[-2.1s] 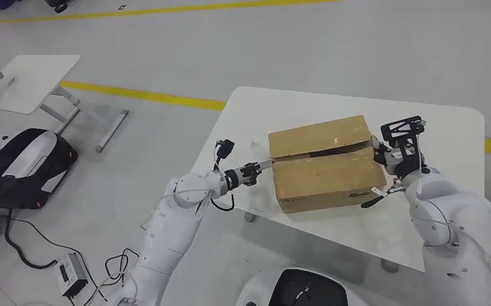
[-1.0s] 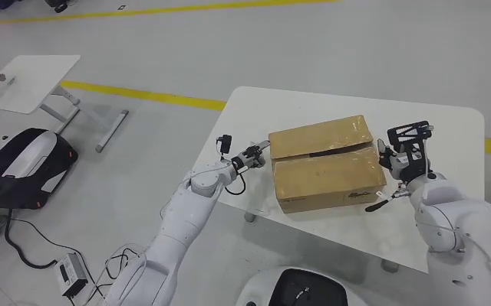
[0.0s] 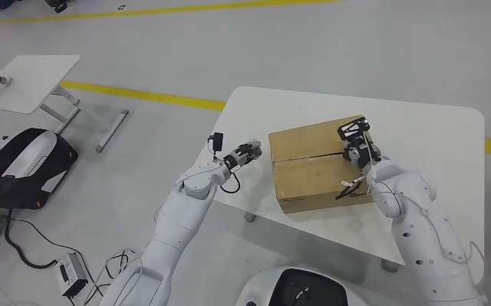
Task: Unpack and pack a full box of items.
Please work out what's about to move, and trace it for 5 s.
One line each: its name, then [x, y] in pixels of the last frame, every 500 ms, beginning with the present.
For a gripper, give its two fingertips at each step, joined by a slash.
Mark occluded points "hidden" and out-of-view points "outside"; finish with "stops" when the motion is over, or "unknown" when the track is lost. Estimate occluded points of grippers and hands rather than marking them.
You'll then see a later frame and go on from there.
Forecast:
clear tape strip: [264, 153] [261, 147] [265, 145] [273, 145] [272, 147] [263, 151] [259, 152] [259, 152] [260, 151] [260, 149] [261, 143]
robot's left gripper: [259, 146]/[261, 141] [254, 134]/[254, 134] [265, 135]/[267, 126] [279, 139]/[282, 132] [301, 150]/[311, 140] [255, 157]/[261, 132] [250, 175]/[250, 142] [255, 172]/[250, 137] [259, 159]/[257, 142] [261, 154]/[258, 136] [254, 130]/[254, 130]
robot's right gripper: [344, 139]/[345, 139] [341, 141]/[341, 140] [336, 140]/[336, 140] [341, 137]/[341, 137] [377, 128]/[378, 127] [380, 127]/[381, 126] [376, 124]/[376, 124] [377, 124]/[378, 124] [377, 125]/[377, 125] stops

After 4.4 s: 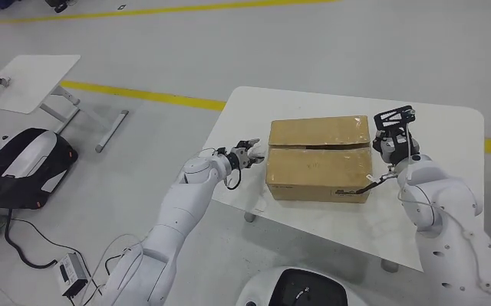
clear tape strip: [259, 150] [261, 145] [262, 139] [267, 134] [275, 131] [289, 138] [296, 144] [295, 147] stops
robot's left gripper: [261, 157]/[258, 136] [255, 135]/[255, 134] [260, 127]/[260, 118] [272, 121]/[273, 112] [293, 124]/[296, 116] [315, 136]/[332, 119] [311, 132]/[329, 111] [250, 133]/[255, 111] [226, 137]/[226, 114] stops
robot's right gripper: [377, 126]/[378, 126] [377, 127]/[377, 127] [364, 128]/[364, 128] [355, 127]/[355, 127] [393, 126]/[394, 125] [418, 134]/[418, 134] [417, 131]/[418, 131] [365, 117]/[366, 117] [315, 125]/[315, 125] [298, 130]/[298, 130] [268, 140]/[268, 140]

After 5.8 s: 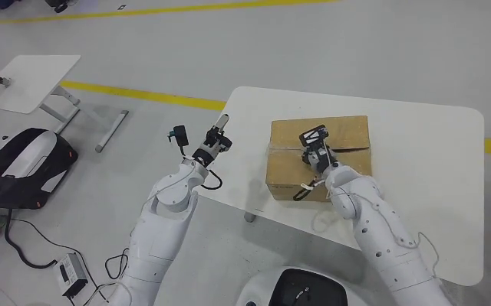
robot's right gripper: [303, 142]/[303, 142] [307, 128]/[307, 127] [317, 134]/[318, 134] [343, 149]/[343, 148] [310, 125]/[311, 125] [338, 140]/[338, 140] [341, 131]/[341, 131] [272, 132]/[272, 132] [275, 141]/[275, 141] [299, 138]/[300, 138] [338, 146]/[339, 146]

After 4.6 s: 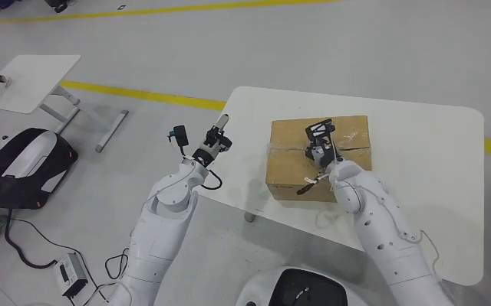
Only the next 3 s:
brown cardboard box: [319, 159] [319, 159] [316, 159] [311, 159] stops
clear tape strip: [295, 150] [295, 148] [292, 146] [288, 144] stops
robot's right gripper: [306, 138]/[306, 138] [346, 147]/[346, 147] [377, 141]/[378, 141] [377, 164]/[377, 164] [374, 158]/[374, 158] [385, 149]/[387, 150] [366, 150]/[408, 153]

